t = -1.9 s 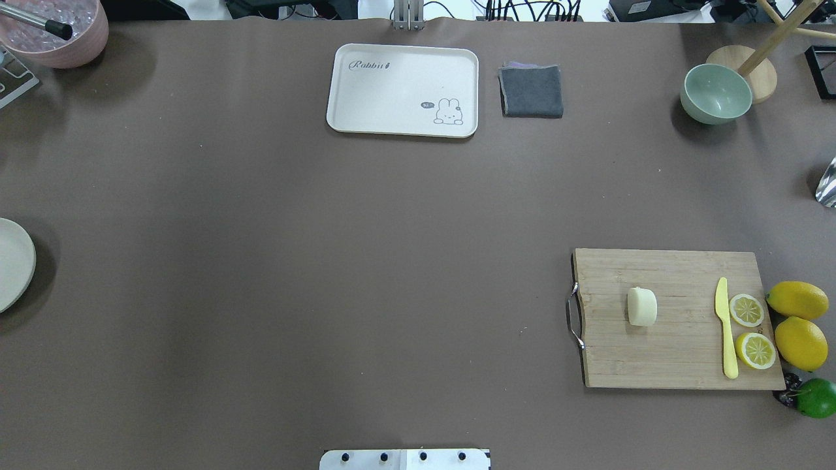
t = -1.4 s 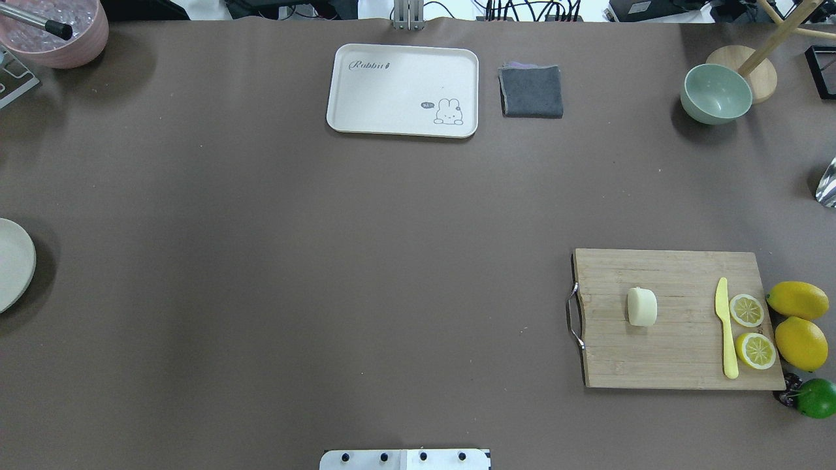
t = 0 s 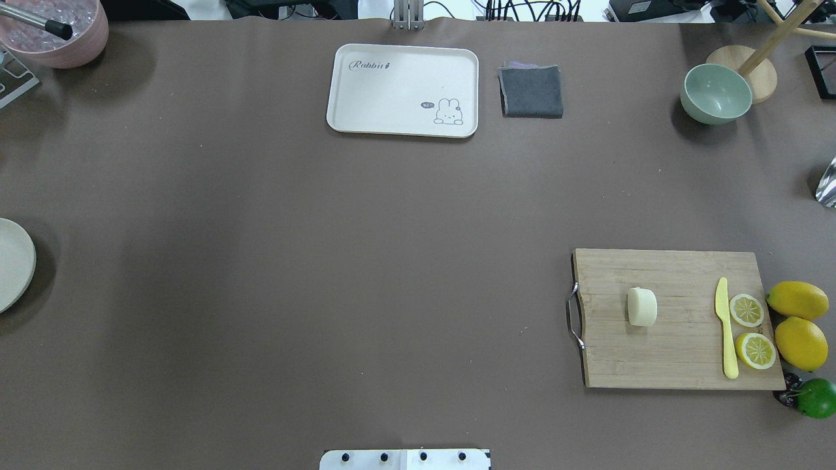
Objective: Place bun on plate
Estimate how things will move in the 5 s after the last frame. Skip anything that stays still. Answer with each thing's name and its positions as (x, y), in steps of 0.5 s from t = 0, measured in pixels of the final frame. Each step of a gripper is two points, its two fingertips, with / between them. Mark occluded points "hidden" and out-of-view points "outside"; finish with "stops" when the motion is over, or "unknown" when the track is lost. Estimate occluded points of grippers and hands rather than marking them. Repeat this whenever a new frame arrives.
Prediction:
round white plate: (10, 265) (10, 265) (10, 265) (10, 265) (10, 265) (11, 265) (14, 267) (22, 251) (41, 176) (113, 112) (240, 106)
robot's left gripper: outside outside outside outside outside outside outside outside outside (59, 99)/(60, 99) (185, 100)/(187, 100)
robot's right gripper: outside outside (834, 82)/outside (828, 84)/outside (826, 84)/outside (827, 87)/outside (827, 86)/outside (827, 85)/outside (821, 87)/outside (810, 94)/outside (796, 90)/outside

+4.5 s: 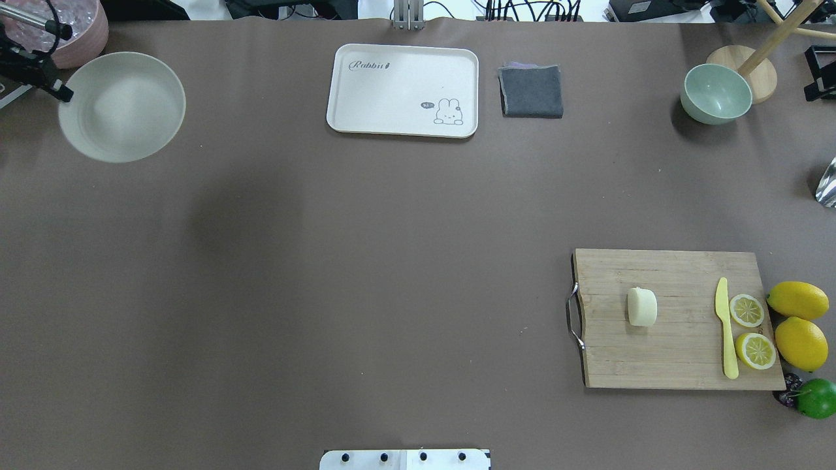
round white plate: (121, 107) (251, 106) (335, 143) (413, 211) (430, 244) (409, 240) stops
robot's left gripper: (69, 97)/(71, 97) (196, 103)/(198, 102) (291, 152)/(293, 152) (361, 217)/(363, 217) (375, 245)/(377, 245) (351, 235)/(360, 235) (297, 197)/(335, 196) (220, 133)/(261, 128) (176, 109)/(217, 105) (148, 96)/(189, 93) (137, 87)/(179, 83)
robot's right gripper: (809, 94)/outside (795, 88)/outside (783, 82)/(835, 78) (782, 80)/(834, 77) (782, 81)/(835, 77) (767, 85)/(820, 79) (751, 79)/(802, 74) (716, 91)/(767, 91) (688, 112)/(738, 116) (662, 161)/(711, 164) (638, 227)/(688, 229)

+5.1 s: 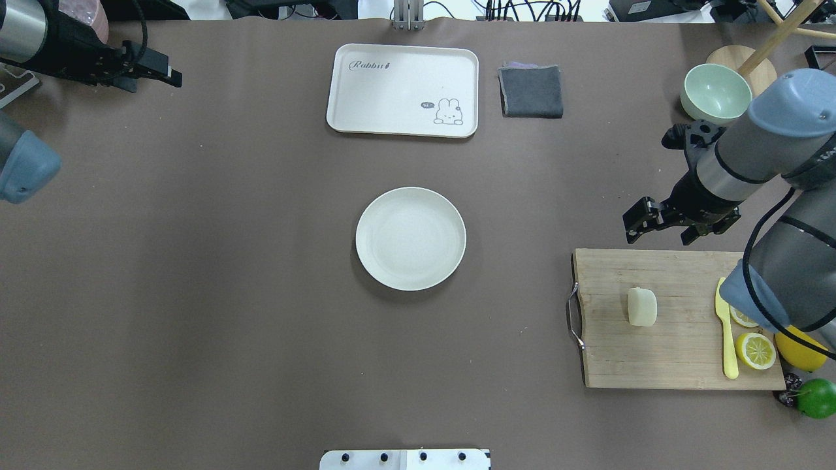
small white bun: (641, 307) (641, 307) (641, 307) (634, 306) (619, 263) (567, 244) (509, 230) (452, 215) (426, 227) (404, 236) (382, 243)
robot's left gripper: (136, 86)/(178, 82) (129, 78)/(173, 74) (127, 74)/(170, 70) (118, 77)/(163, 73) (118, 78)/(163, 74) (120, 81)/(164, 77) (119, 82)/(164, 78) (120, 84)/(164, 80) (120, 85)/(164, 81) (122, 84)/(166, 80) (106, 83)/(151, 76)
robot's right gripper: (631, 238)/(682, 239) (622, 286)/(673, 284) (615, 304)/(665, 301) (622, 302)/(641, 301) (613, 257)/(621, 257) (532, 202)/(537, 202) (470, 195)/(475, 195) (430, 213)/(434, 212) (408, 223)/(442, 216) (393, 222)/(442, 213) (448, 179)/(497, 176)

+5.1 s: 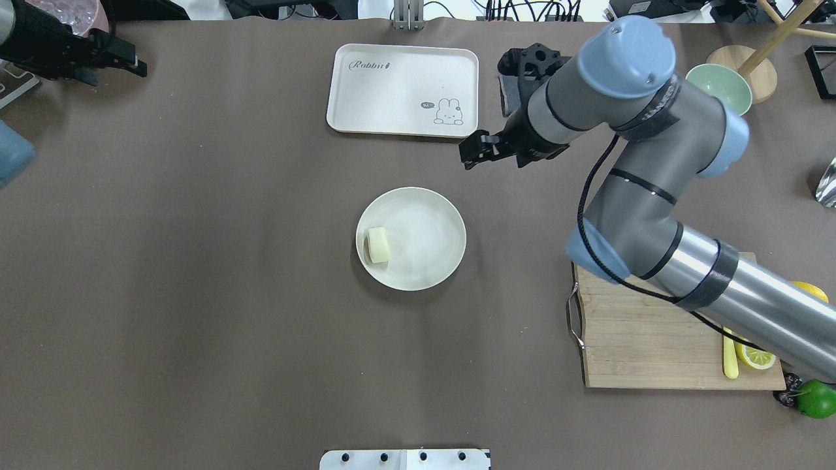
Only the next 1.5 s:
robot's left gripper: (94, 77)/(141, 70) outside/(27, 19) outside outside
robot's right gripper: (465, 166)/(514, 163) (576, 93)/(623, 87) (687, 43)/(736, 31) (779, 46)/(828, 33)

